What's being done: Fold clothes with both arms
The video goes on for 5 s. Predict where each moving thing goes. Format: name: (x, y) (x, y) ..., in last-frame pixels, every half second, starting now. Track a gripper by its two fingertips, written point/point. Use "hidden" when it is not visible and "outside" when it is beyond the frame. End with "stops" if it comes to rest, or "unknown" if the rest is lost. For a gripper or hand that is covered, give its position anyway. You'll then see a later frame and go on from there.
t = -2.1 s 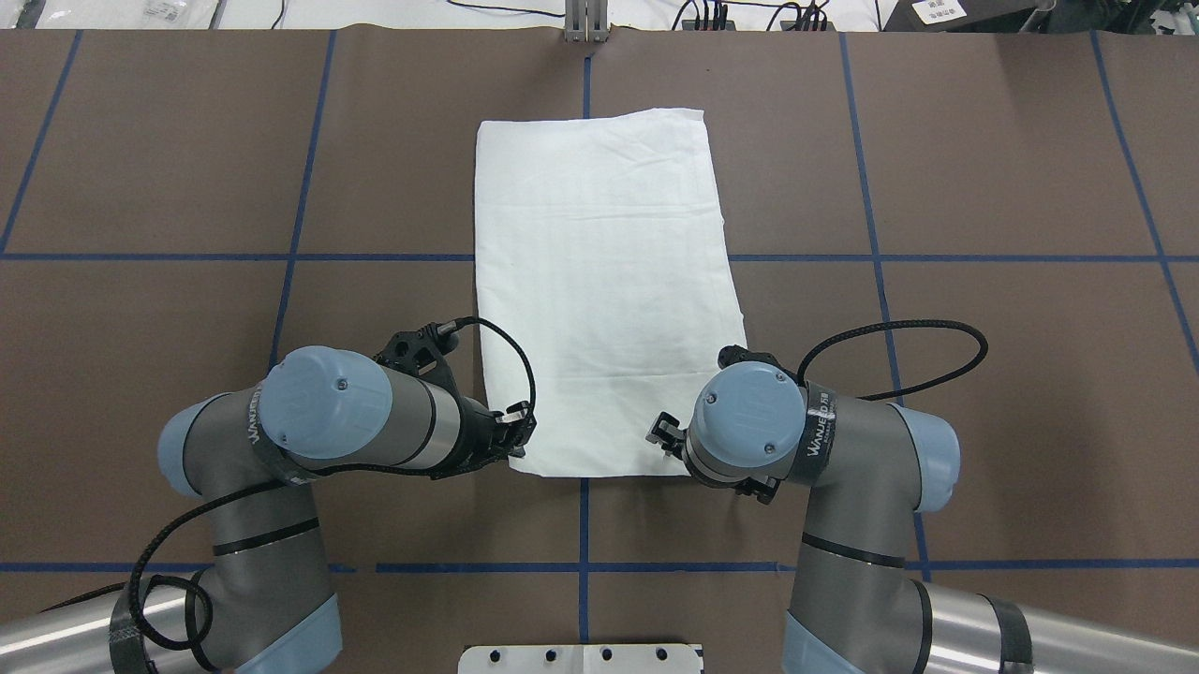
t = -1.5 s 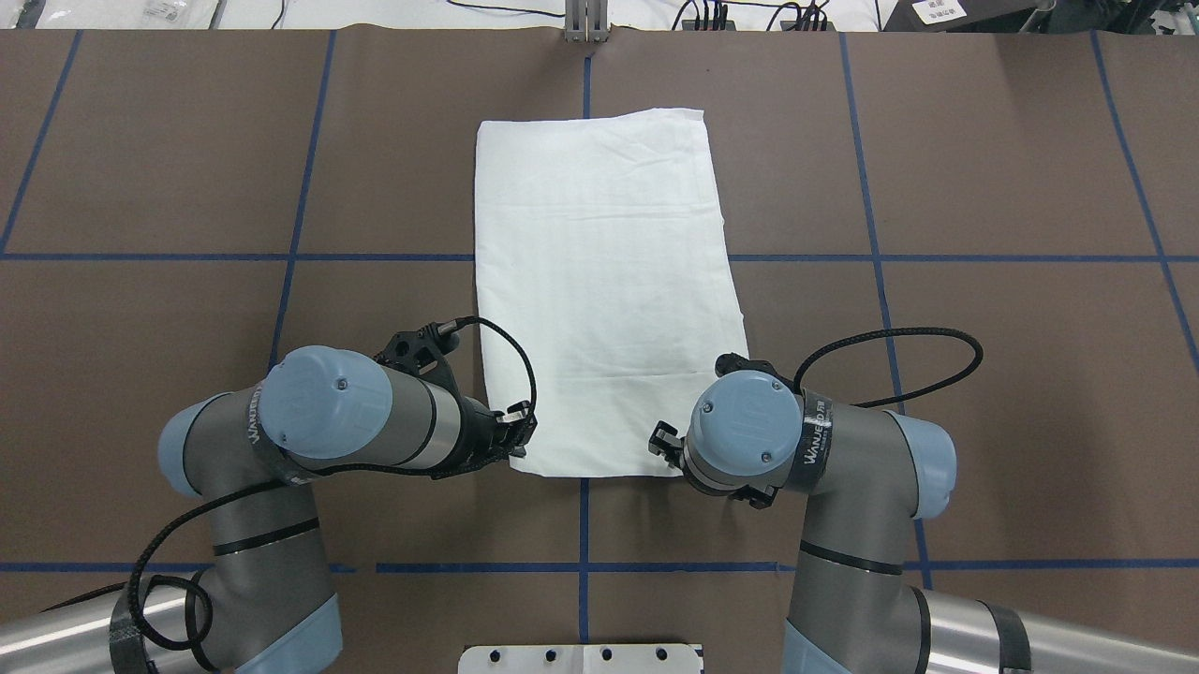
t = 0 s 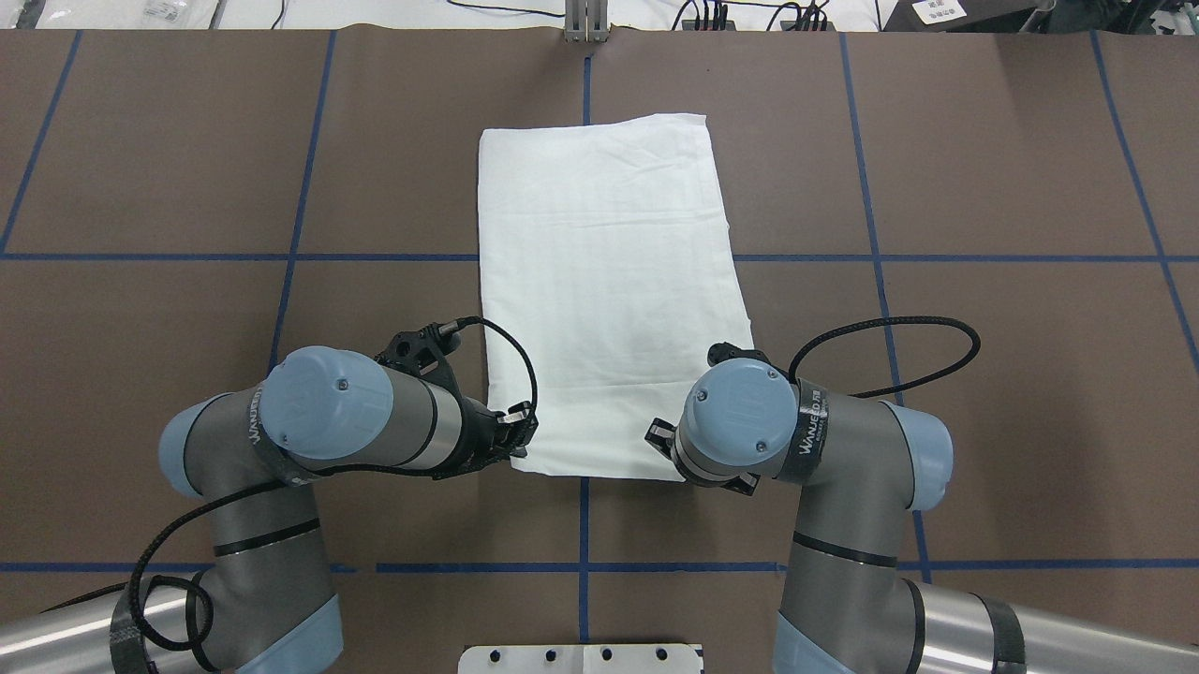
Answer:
white cloth garment: (611, 303) (598, 343) (585, 382) (577, 436) (577, 397) (576, 370) (575, 356) (573, 347) (571, 339) (569, 333) (568, 326)
robot's left gripper: (518, 451)/(521, 449) (515, 455)/(518, 453) (497, 527)/(501, 525) (483, 599)/(487, 597) (477, 526)/(481, 524) (472, 417)/(476, 415) (468, 350)/(472, 348) (474, 298)/(478, 296) (470, 261)/(473, 259) (467, 249)/(476, 244) (422, 249)/(484, 213)
robot's right gripper: (692, 466)/(695, 468) (683, 462)/(686, 464) (659, 529)/(663, 531) (654, 580)/(658, 582) (660, 496)/(664, 498) (656, 399)/(659, 401) (635, 339)/(638, 341) (629, 295)/(632, 297) (624, 264)/(627, 266) (612, 240)/(630, 252) (601, 212)/(659, 255)

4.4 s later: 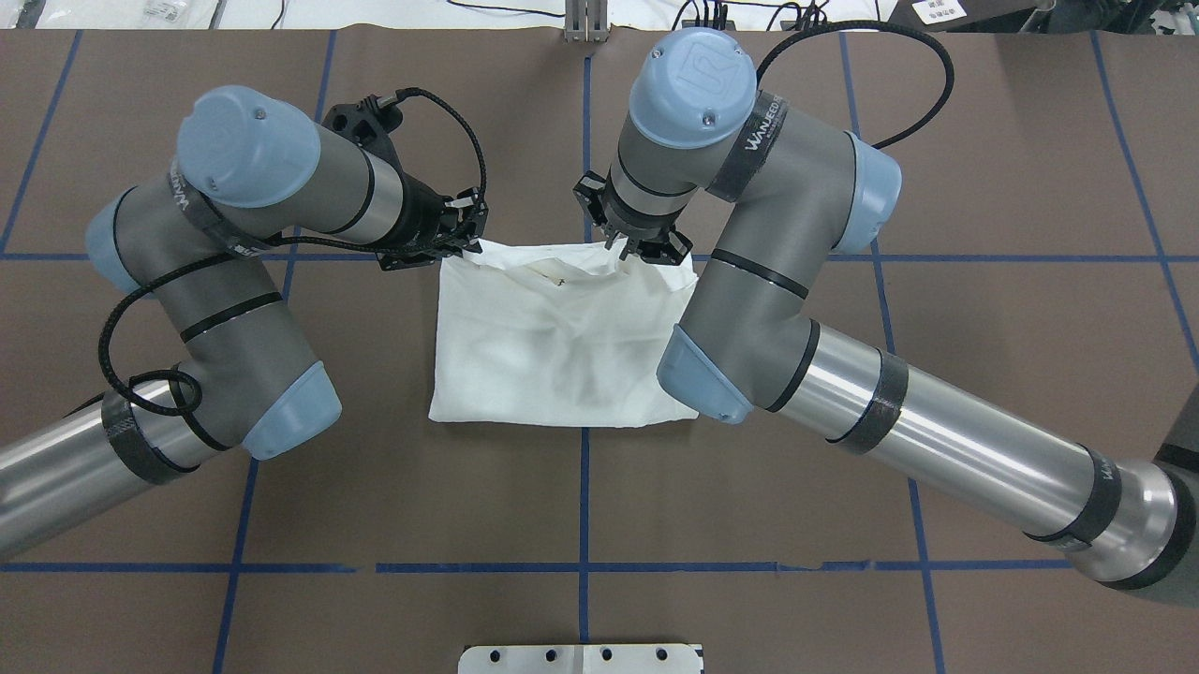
robot's left gripper: (471, 250)/(474, 248) (435, 247)/(483, 219) (396, 242)/(459, 205) (343, 232)/(408, 200) (329, 235)/(395, 203) (330, 236)/(396, 204) (330, 237)/(395, 206) (331, 238)/(397, 206) (332, 238)/(398, 206) (332, 236)/(397, 204) (288, 213)/(355, 184)
robot's right gripper: (616, 246)/(624, 252) (603, 216)/(655, 255) (608, 213)/(669, 253) (623, 213)/(681, 246) (625, 222)/(675, 249) (643, 239)/(663, 251) (651, 246)/(653, 248) (677, 261)/(680, 262) (695, 252)/(697, 253) (689, 224)/(724, 241) (741, 156)/(810, 174)

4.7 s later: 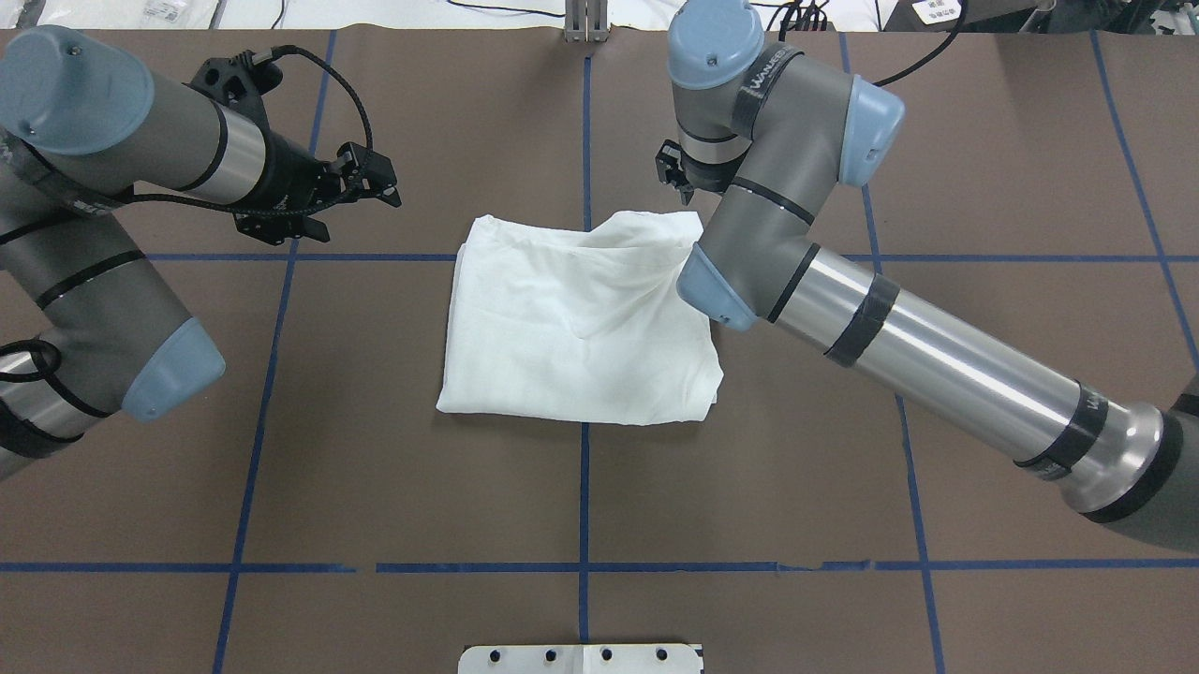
robot's left gripper: (329, 233)/(394, 201) (236, 201)/(304, 176) outside/(46, 170) outside outside outside outside outside stops
robot's right gripper: (694, 204)/(743, 224) (796, 134)/(868, 149) (1063, 127)/(1144, 127) outside outside outside outside outside outside outside outside

